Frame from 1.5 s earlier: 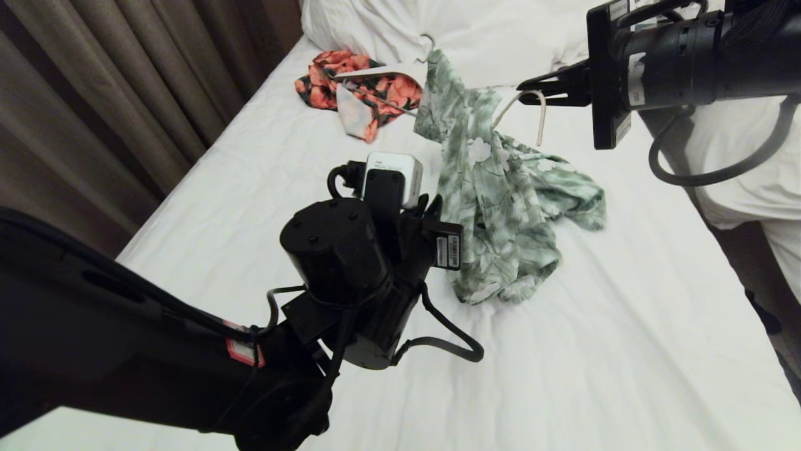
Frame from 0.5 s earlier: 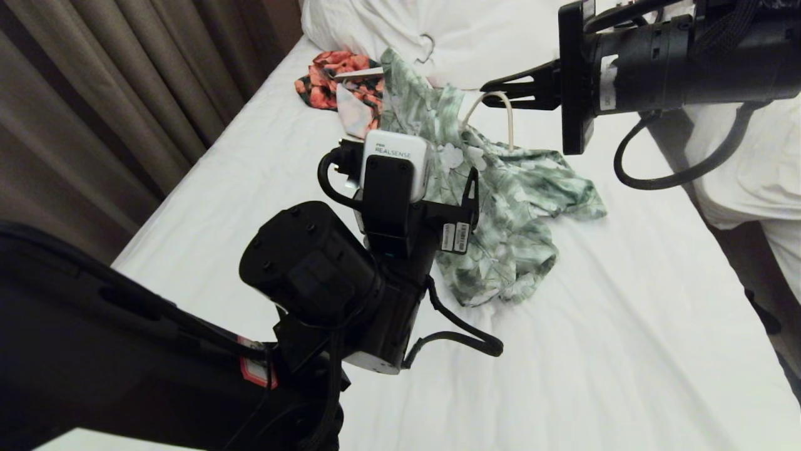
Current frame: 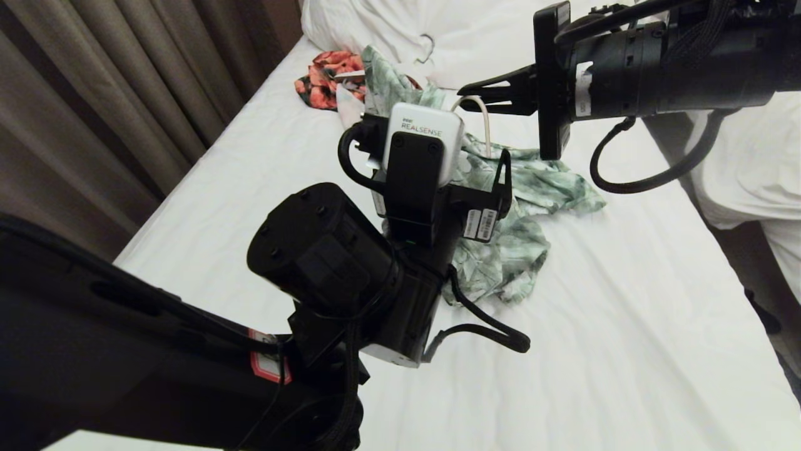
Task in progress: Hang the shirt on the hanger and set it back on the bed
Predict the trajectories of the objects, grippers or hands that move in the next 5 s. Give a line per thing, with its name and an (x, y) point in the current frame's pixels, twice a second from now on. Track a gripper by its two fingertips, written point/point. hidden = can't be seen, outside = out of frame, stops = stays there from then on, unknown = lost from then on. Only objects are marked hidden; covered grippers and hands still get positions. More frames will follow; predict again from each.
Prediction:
green floral shirt: (473, 192) (474, 192) (475, 192) (476, 192) (478, 196) (480, 201) (483, 205) (485, 204) (482, 209) (453, 187) (426, 180)
thin cream hanger: (429, 149) (431, 148) (433, 147) (435, 146) (436, 145) (437, 142) (435, 136) (425, 106) (409, 63) hidden hidden
robot's left gripper: (417, 140)/(508, 161) (432, 131)/(520, 154) (423, 117)/(508, 139) (446, 117)/(484, 126) (463, 117)/(466, 118) (463, 114)/(466, 115) (464, 118)/(467, 119) (452, 93)/(455, 93) (435, 68)/(438, 68) (387, 2)/(391, 2) outside
robot's right gripper: (461, 99)/(461, 101) (463, 97)/(464, 99) (466, 95)/(467, 97) (466, 95)/(467, 97) (468, 93)/(468, 95) (467, 70)/(475, 118) (512, 71)/(530, 152) (568, 115)/(571, 124) (600, 152)/(601, 153) (624, 132)/(625, 133) (657, 108)/(657, 109)

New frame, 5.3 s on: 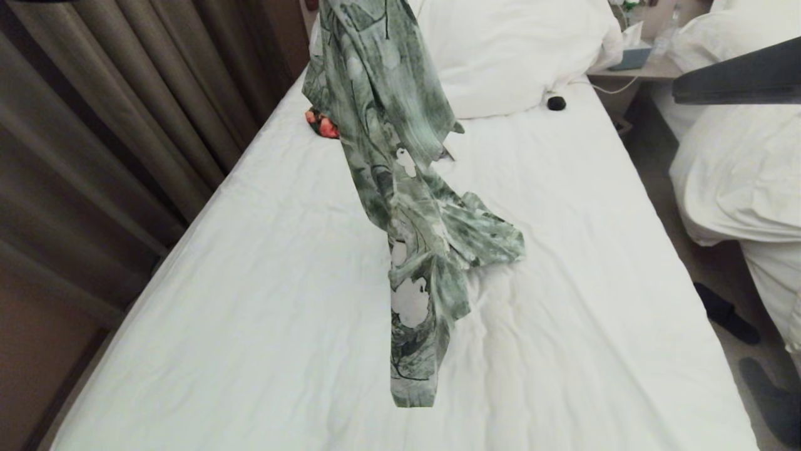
green floral shirt: (409, 183) (403, 198) (424, 207) (451, 216) (478, 224) (480, 223) (478, 221) (475, 218) (466, 215) (449, 215) (431, 217)
robot's right gripper: (674, 96)/(674, 97) (660, 69)/(661, 70) (628, 75)/(628, 75) (672, 11)/(672, 13) (650, 1)/(651, 3) outside (509, 13)/(510, 15) (491, 29)/(492, 30) (474, 37)/(475, 39) (486, 43)/(487, 44) outside

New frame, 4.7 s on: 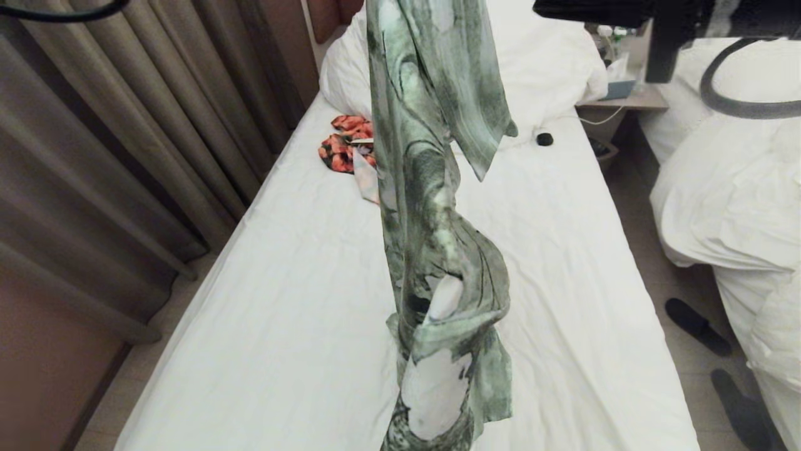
green floral shirt: (441, 217) (422, 217) (403, 218) (394, 205) (386, 190) (384, 182) (390, 183) (422, 205) (470, 222) (523, 233) (575, 243)
robot's right gripper: (534, 3)/(535, 5) outside (722, 20)/(722, 22) (689, 48)/(689, 50) (642, 54)/(642, 56) (621, 126)/(622, 127) (573, 91)/(574, 92) (549, 51)/(568, 71) (553, 22)/(588, 53) (526, 9)/(571, 42) (508, 16)/(557, 52)

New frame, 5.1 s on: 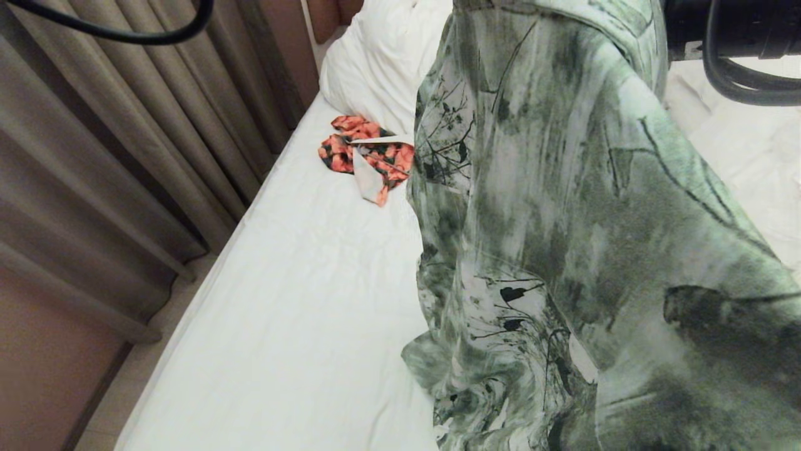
robot's right gripper: (507, 18)/(557, 54) (506, 28)/(557, 63) (507, 50)/(524, 60) (517, 53)/(518, 54) (527, 79)/(547, 85) (504, 73)/(544, 75) (479, 68)/(529, 67) (500, 73)/(512, 73) (511, 72)/(512, 72) (518, 85)/(543, 82) (492, 76)/(536, 63)

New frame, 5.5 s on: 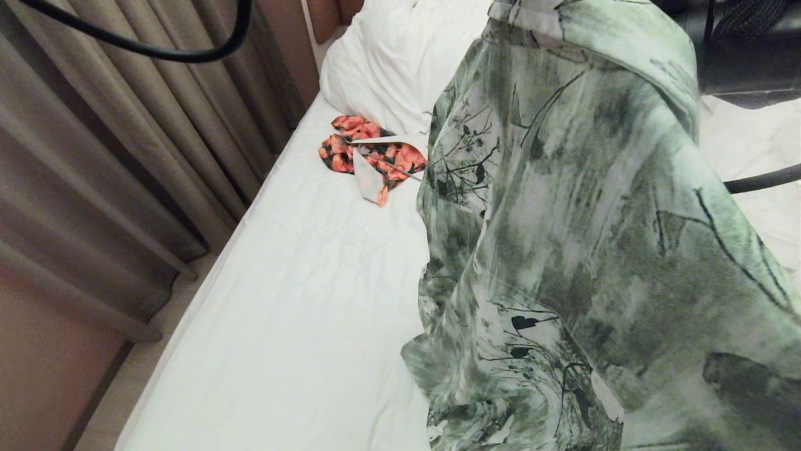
green floral shirt: (593, 251) (598, 250) (611, 257) (613, 253) (605, 255) (601, 257) (612, 252) (613, 251) (596, 261) (560, 245) (506, 248)
thin cream hanger: hidden hidden hidden hidden hidden hidden hidden hidden (622, 81) hidden (514, 82)
robot's right gripper: (485, 91)/(511, 80) (508, 85)/(509, 85) (529, 86)/(530, 86) (517, 97)/(518, 97) (515, 109)/(516, 109) (532, 97)/(533, 97) (555, 86)/(556, 86) (553, 83)/(554, 83) (541, 98)/(541, 98) (535, 110)/(535, 110) (527, 122)/(528, 122)

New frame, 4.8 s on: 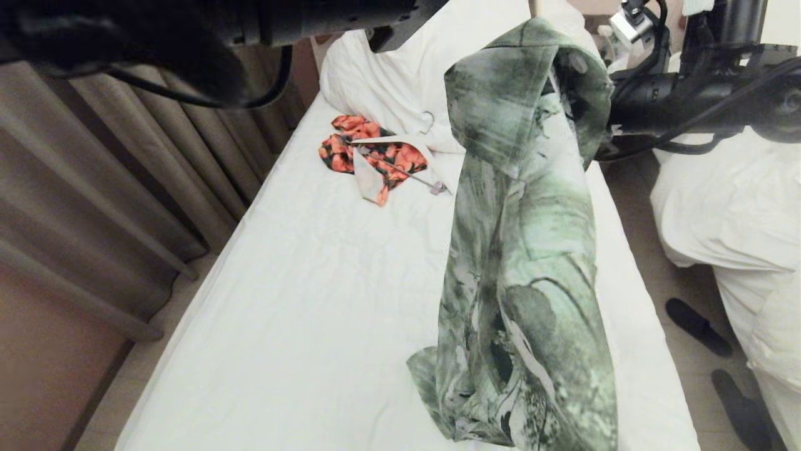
green floral shirt: (528, 247) (473, 250) (460, 238) (451, 228) (445, 225) (439, 222) (453, 266) (464, 300) (465, 316) stops
thin cream hanger: (536, 81) (480, 83) (456, 70) (435, 60) (418, 60) (401, 60) (400, 86) (398, 106) (376, 130) (357, 165) (402, 275)
robot's left gripper: outside outside outside outside outside outside outside (378, 8)/(380, 8) (365, 58)/(368, 58) (346, 101)/(348, 101) (395, 195)/(397, 195)
robot's right gripper: (530, 114)/(531, 115) (525, 134)/(526, 135) (533, 140)/(534, 140) (512, 144)/(513, 145) (486, 154)/(487, 154) (488, 176)/(488, 176) (487, 184)/(488, 183) (499, 198)/(500, 198) (498, 213)/(514, 211) (531, 233)/(542, 232) (598, 202)/(599, 202)

